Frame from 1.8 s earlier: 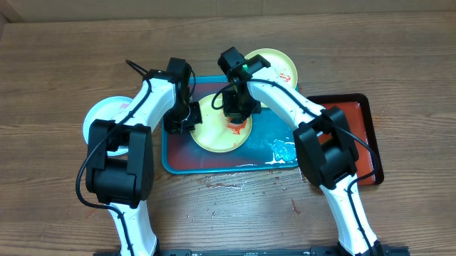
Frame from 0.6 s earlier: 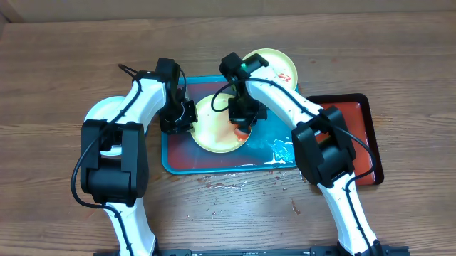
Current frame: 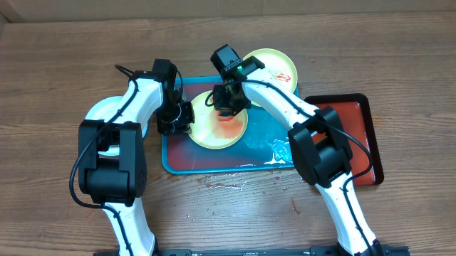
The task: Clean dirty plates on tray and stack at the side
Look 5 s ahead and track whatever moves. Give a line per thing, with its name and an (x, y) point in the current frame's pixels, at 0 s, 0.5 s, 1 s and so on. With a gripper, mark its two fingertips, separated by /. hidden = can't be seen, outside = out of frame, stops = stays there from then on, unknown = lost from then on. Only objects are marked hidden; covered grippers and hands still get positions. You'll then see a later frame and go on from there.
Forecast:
pink and green sponge: (227, 110) (219, 123) (238, 120) (216, 117) (223, 134) (237, 115) (221, 118) (225, 129) (232, 116) (227, 113) (219, 114)
robot's right gripper: (224, 108)/(224, 108) (218, 128)/(218, 128) (243, 120)/(243, 120) (213, 117)/(213, 117) (226, 136)/(226, 136) (248, 116)/(248, 116) (219, 114)/(219, 114) (223, 140)/(223, 140) (241, 115)/(241, 115) (215, 122)/(215, 122) (223, 112)/(223, 112)

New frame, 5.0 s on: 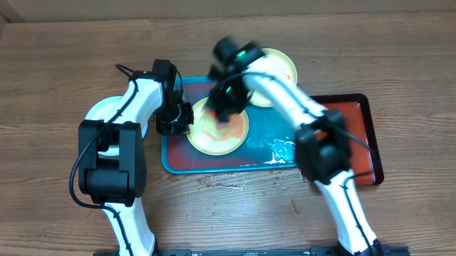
yellow plate: (217, 125) (209, 122) (187, 100) (184, 88) (180, 66) (183, 66) (185, 91) (135, 111) (108, 122) (114, 127) (115, 125)
pink and green sponge: (219, 114) (268, 69) (275, 67) (278, 64) (282, 61) stops
robot's left gripper: (188, 132)/(188, 132) (176, 122)/(176, 122) (149, 99)/(150, 99) (157, 88)/(157, 88) (161, 72)/(162, 72) (160, 71)/(160, 71) (173, 98)/(173, 98) (86, 117)/(86, 117) (84, 145)/(84, 145) (90, 147)/(104, 135) (132, 89)/(152, 84)
robot's right gripper: (223, 112)/(223, 112) (271, 73)/(271, 73) (277, 72)/(277, 72) (281, 67)/(281, 67) stops

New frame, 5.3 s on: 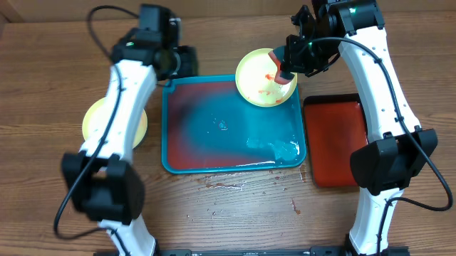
yellow plate: (266, 78) (266, 78) (266, 78) (266, 85) (246, 105) (230, 113) stops
pink and green sponge: (282, 65) (282, 65) (282, 65) (282, 65) (270, 73) (255, 94) (253, 110) (248, 120) (246, 124) (249, 112) (228, 119)
robot's left gripper: (181, 68)/(201, 65) (232, 84)/(249, 83) (230, 83)/(246, 84) (237, 87)/(237, 87) (211, 110)/(211, 110) (200, 116)/(200, 116) (201, 116)/(201, 116) (202, 115)/(202, 115) (204, 115)/(204, 115) (205, 115)/(205, 115) (201, 115)/(201, 115)
robot's right gripper: (284, 69)/(284, 69) (283, 69)/(284, 69) (283, 69)/(283, 69) (283, 69)/(284, 69) (272, 70)/(272, 70) (256, 100)/(256, 100) (254, 112)/(254, 113) (242, 121)/(242, 121) (236, 134)/(236, 134) (253, 108)/(253, 108) (222, 121)/(222, 121)

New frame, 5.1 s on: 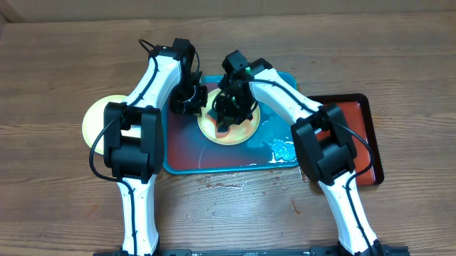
yellow plate: (229, 116) (230, 115) (232, 114) (233, 114) (234, 112) (232, 112) (229, 114) (205, 102) (201, 92) (203, 86) (199, 84)
pink and green sponge: (222, 122) (239, 119) (242, 112) (237, 124) (246, 110) (246, 96) (246, 88) (300, 53) (306, 53) stops
robot's left gripper: (201, 115)/(201, 115) (202, 115)/(202, 115) (204, 115)/(204, 115) (204, 115)/(204, 115) (205, 115)/(205, 115) (204, 114)/(204, 114) (200, 113)/(200, 113) (176, 96)/(177, 96) (182, 92)/(182, 92) (188, 80)/(188, 80) (185, 82)/(186, 82)
robot's right gripper: (220, 128)/(220, 128) (256, 123)/(256, 123) (237, 103)/(237, 103) (238, 132)/(238, 132) (259, 103)/(259, 103) (224, 113)/(224, 113) (250, 89)/(250, 89) (299, 58)/(300, 59) (307, 58)/(307, 58) stops

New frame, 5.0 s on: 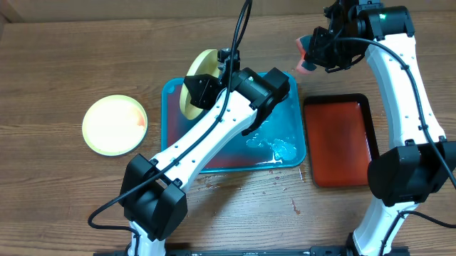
yellow plate: (199, 84) (190, 99) (138, 102) (110, 116) (113, 124) stops
pink and green sponge: (306, 55) (306, 55) (306, 55) (307, 56) (308, 61) (311, 64) (315, 77) (319, 90) (323, 95) (328, 95) (332, 95)
robot's left gripper: (185, 82)/(186, 82) (161, 94)/(162, 94) (82, 108)/(82, 108) (87, 135)/(87, 134) (83, 152)/(93, 142) (78, 145)/(97, 126) (78, 119)/(108, 98) (101, 122)/(133, 106) (104, 129)/(136, 113) (104, 129)/(136, 113) (111, 126)/(142, 111)
robot's right gripper: (307, 59)/(307, 59) (307, 60)/(307, 60) (307, 61)/(307, 61) (307, 61)/(307, 61) (309, 66)/(309, 66) (311, 68)/(311, 68) (315, 78)/(315, 78) (321, 94)/(321, 94) (317, 98)/(317, 98) (316, 99)/(316, 99) (331, 95)/(331, 95)

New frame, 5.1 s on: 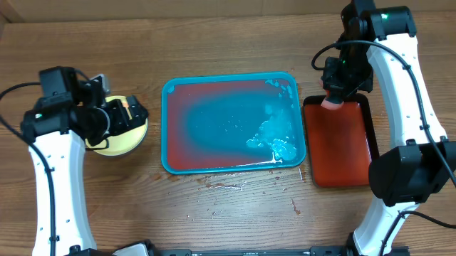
pink and green sponge: (333, 95) (332, 115) (338, 124) stops
robot's left gripper: (116, 126)/(148, 112) (127, 120)/(161, 112) stops
robot's right gripper: (333, 95)/(333, 95) (335, 117)/(335, 117) (338, 124)/(343, 126) (339, 120)/(353, 124) (342, 95)/(380, 109) (343, 98)/(382, 110) (362, 84)/(405, 95) (353, 105)/(394, 106) (339, 135)/(375, 135) (336, 140)/(371, 140) (335, 142)/(370, 142)

